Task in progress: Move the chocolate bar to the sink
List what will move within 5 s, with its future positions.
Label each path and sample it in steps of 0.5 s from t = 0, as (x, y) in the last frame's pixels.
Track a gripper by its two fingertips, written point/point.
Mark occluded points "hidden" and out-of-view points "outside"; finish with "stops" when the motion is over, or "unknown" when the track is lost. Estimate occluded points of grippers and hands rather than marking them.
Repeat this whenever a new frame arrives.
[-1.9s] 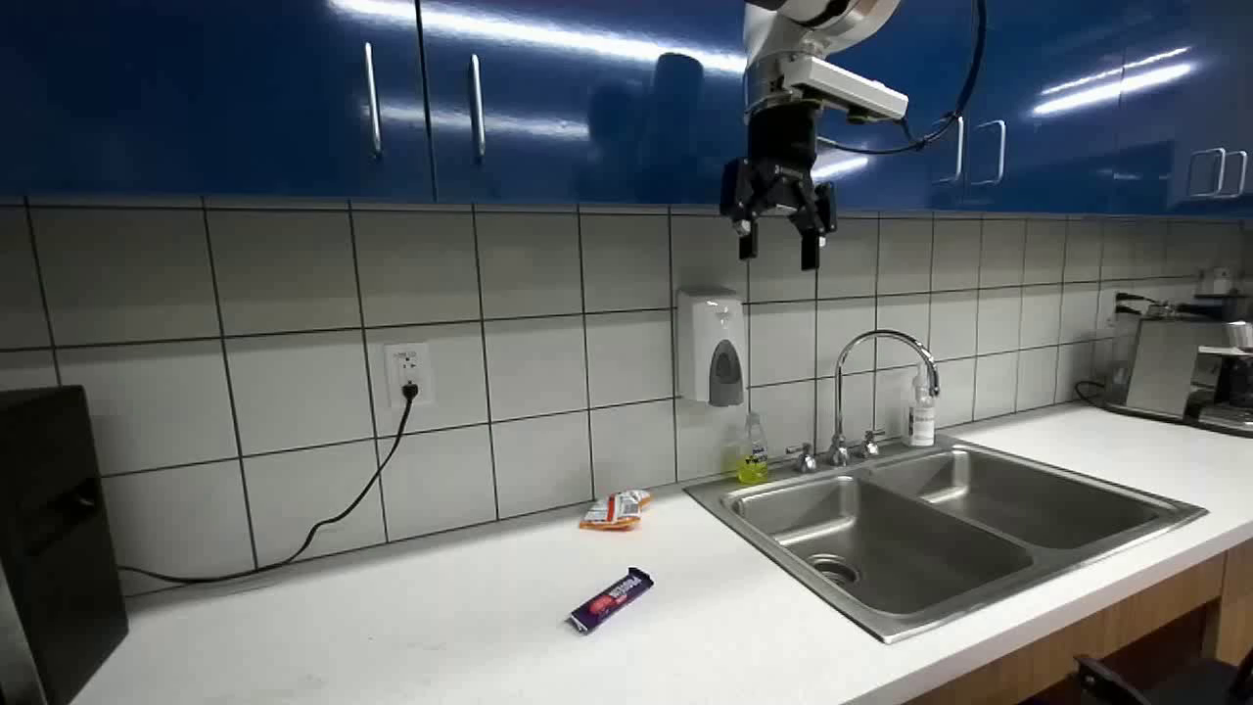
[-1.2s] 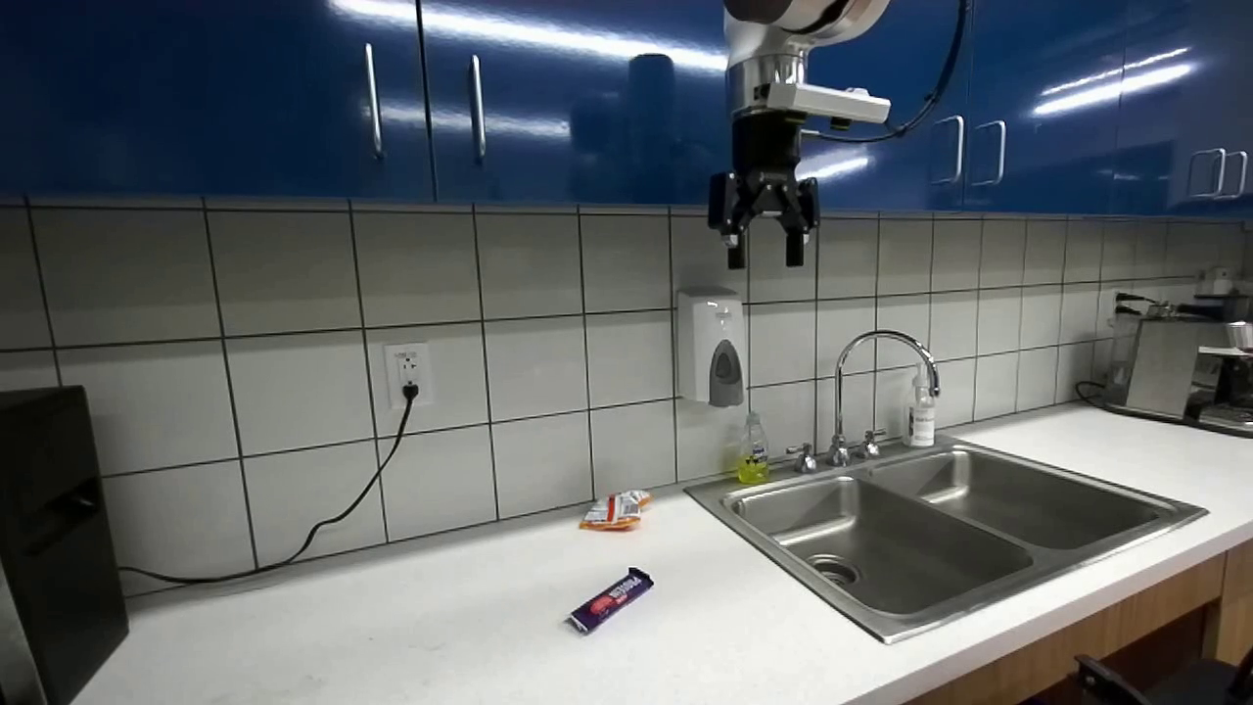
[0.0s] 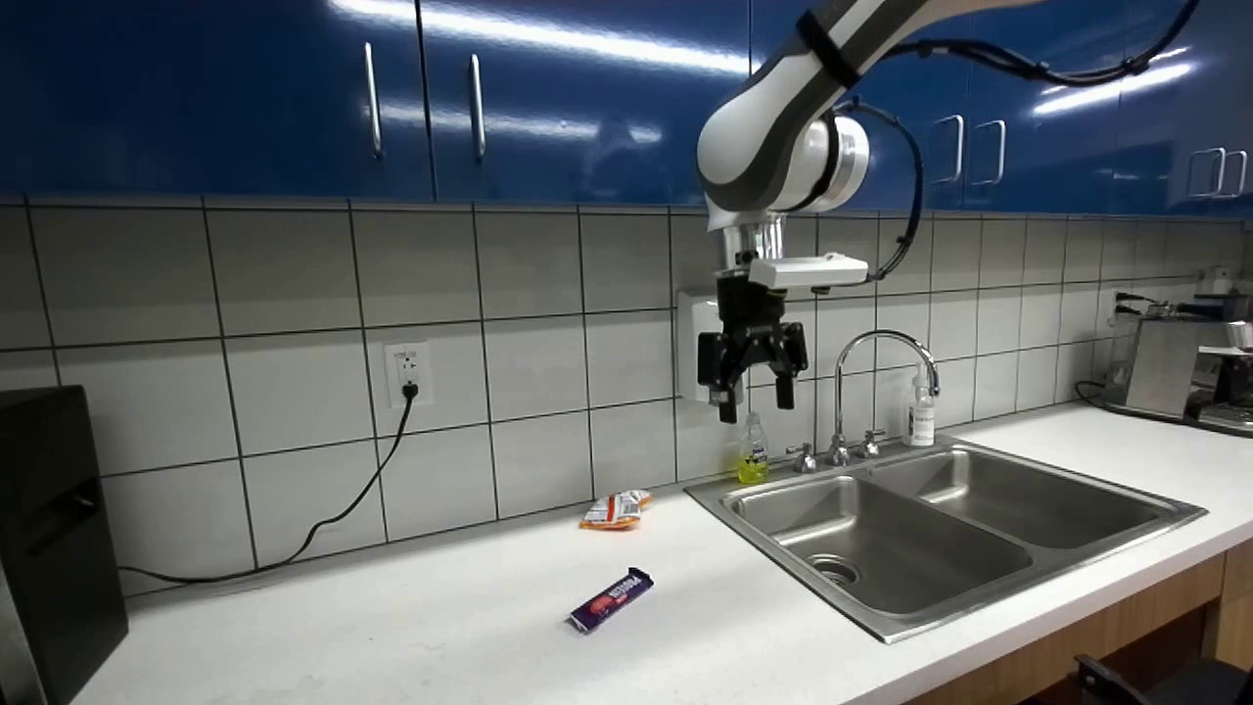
gripper: (782, 408)/(732, 422) (755, 491)/(707, 508) (722, 526)/(677, 546) (686, 524)/(646, 546) (667, 536)/(630, 560) (664, 541)/(628, 566) (665, 547)/(629, 572) (666, 560)/(630, 585) (658, 560)/(624, 587) stops

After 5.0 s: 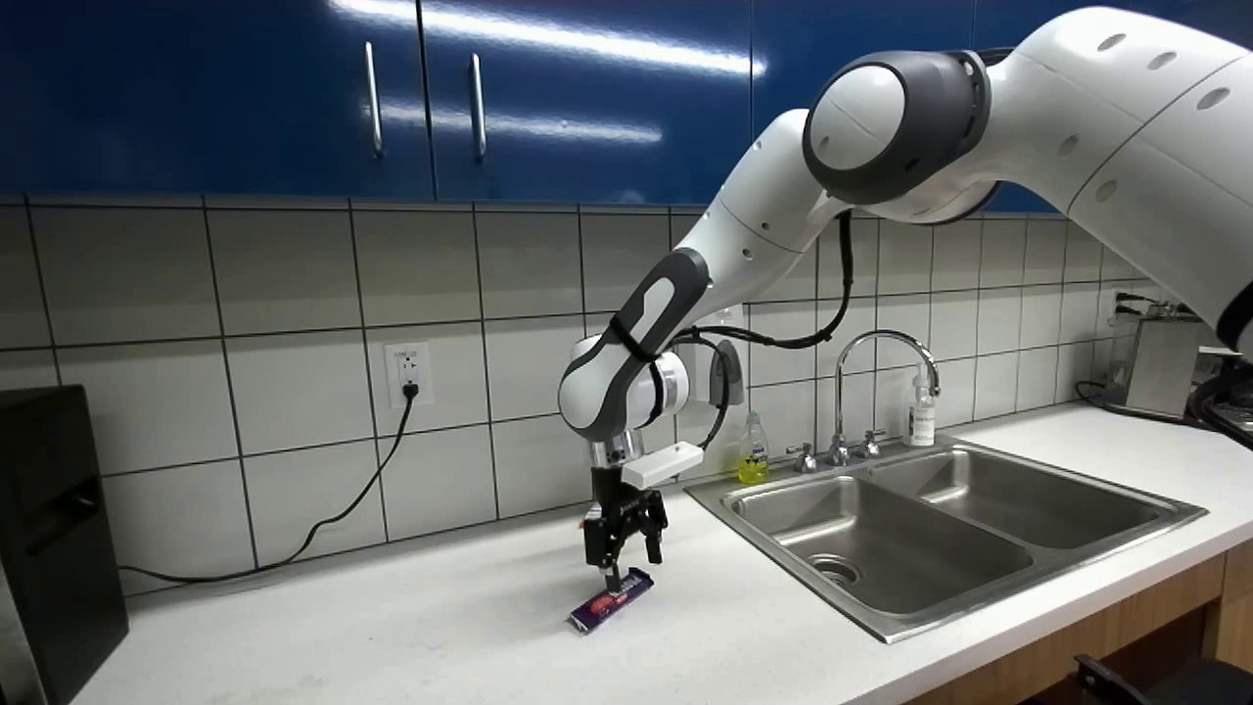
gripper: (653, 562)/(619, 588) (652, 562)/(611, 586) (643, 562)/(590, 576) (644, 562)/(587, 570) (653, 570)/(596, 575) (657, 574)/(600, 575) (658, 579)/(602, 580) (659, 592)/(604, 592) (656, 593)/(602, 593) stops

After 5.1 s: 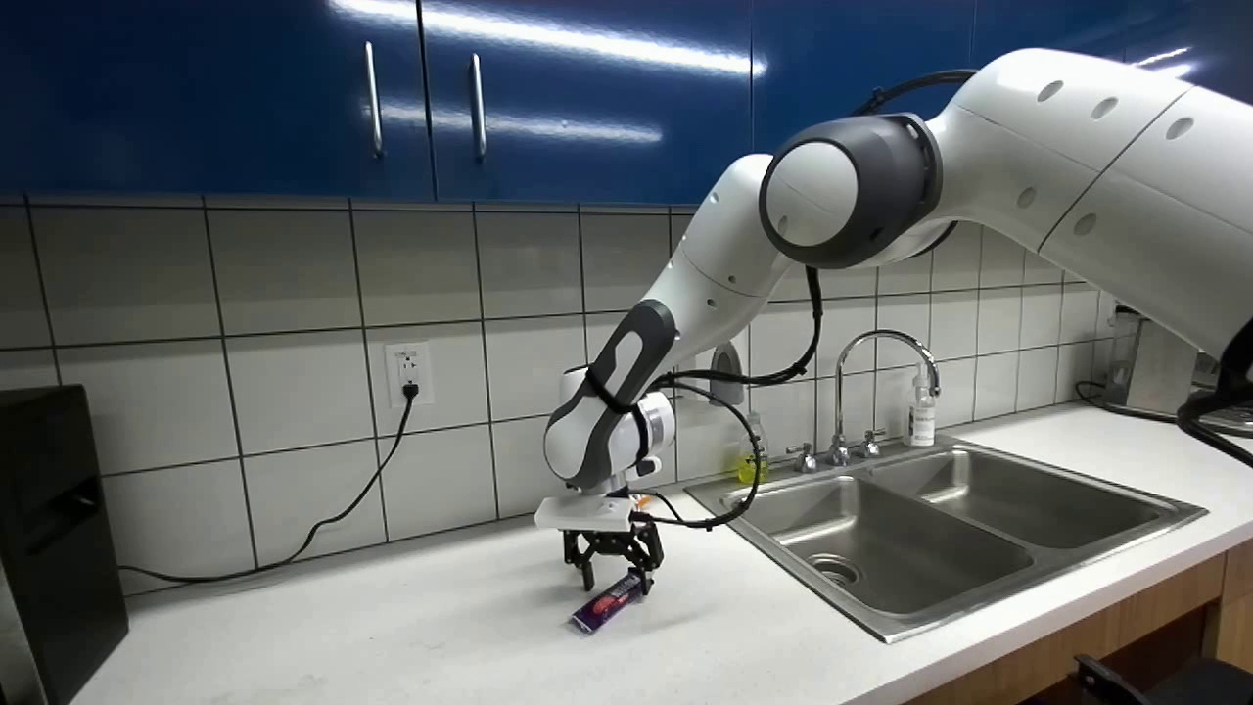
purple chocolate bar: (609, 601) (608, 602) (605, 603) (599, 602) (597, 593) (596, 585) (604, 573) (632, 555) (669, 538) (711, 523) (758, 512)
gripper: (646, 589)/(593, 587) (644, 591)/(591, 590) (622, 592)/(597, 591) (619, 592)/(598, 591) (611, 572)/(590, 571) (596, 567)/(573, 568) (613, 570)/(590, 575) (637, 551)/(614, 557) (675, 536)/(652, 541) (719, 520)/(696, 523) (769, 511)/(746, 513)

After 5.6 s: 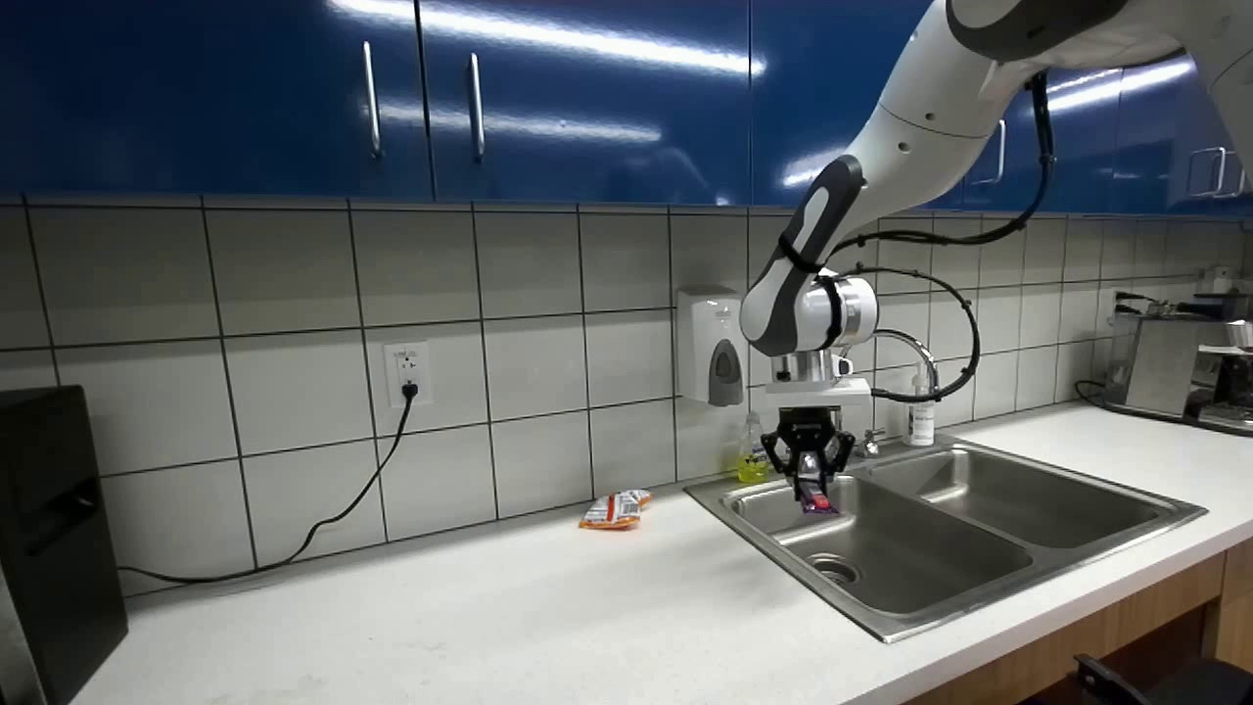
purple chocolate bar: (814, 497) (847, 492) (854, 496) (853, 513) (851, 535) (850, 557) (853, 569) (857, 581) (860, 591) stops
gripper: (823, 498)/(800, 499) (861, 492)/(838, 492) (867, 494)/(845, 494) (863, 513)/(842, 514) (860, 535)/(840, 536) (860, 553)/(840, 555) (864, 575)/(844, 577) (867, 583)/(847, 585) (871, 596)/(851, 599) stops

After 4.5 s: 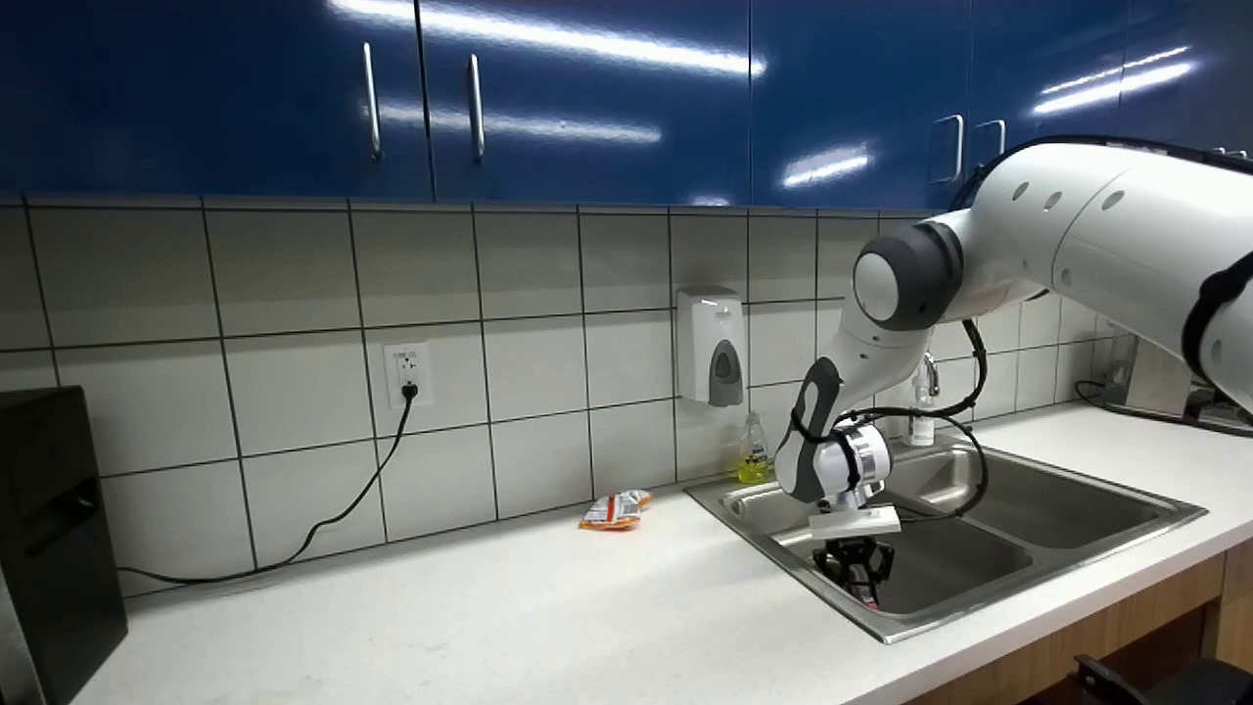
gripper: (876, 601)/(856, 604) (876, 604)/(855, 607) (882, 595)/(837, 601) (873, 571)/(824, 578) (876, 552)/(826, 559) (880, 529)/(829, 536) (869, 511)/(816, 520) (823, 512)/(770, 523) (794, 525)/(741, 540) (784, 533)/(733, 552) (797, 539)/(747, 562)

